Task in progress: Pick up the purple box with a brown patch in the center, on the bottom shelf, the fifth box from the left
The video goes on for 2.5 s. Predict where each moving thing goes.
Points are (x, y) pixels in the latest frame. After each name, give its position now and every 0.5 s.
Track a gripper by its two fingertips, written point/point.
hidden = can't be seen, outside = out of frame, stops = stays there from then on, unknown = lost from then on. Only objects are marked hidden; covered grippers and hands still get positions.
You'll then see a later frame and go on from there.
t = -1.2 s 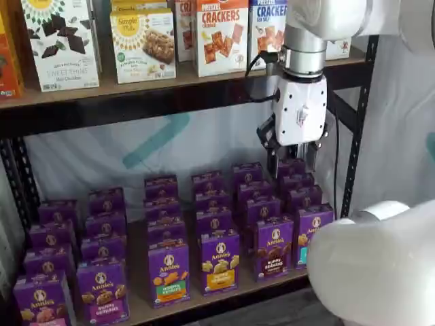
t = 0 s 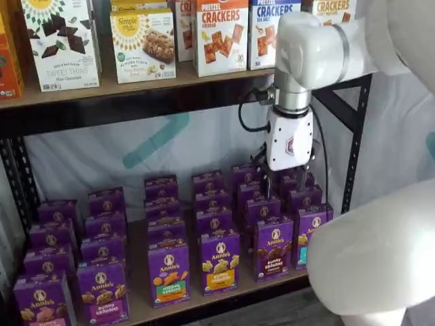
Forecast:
robot gripper: (267, 198)/(301, 191) (264, 213)/(298, 206) (261, 229)/(295, 222) (259, 241)/(292, 234) (258, 239)/(289, 233) (258, 238)/(287, 232)

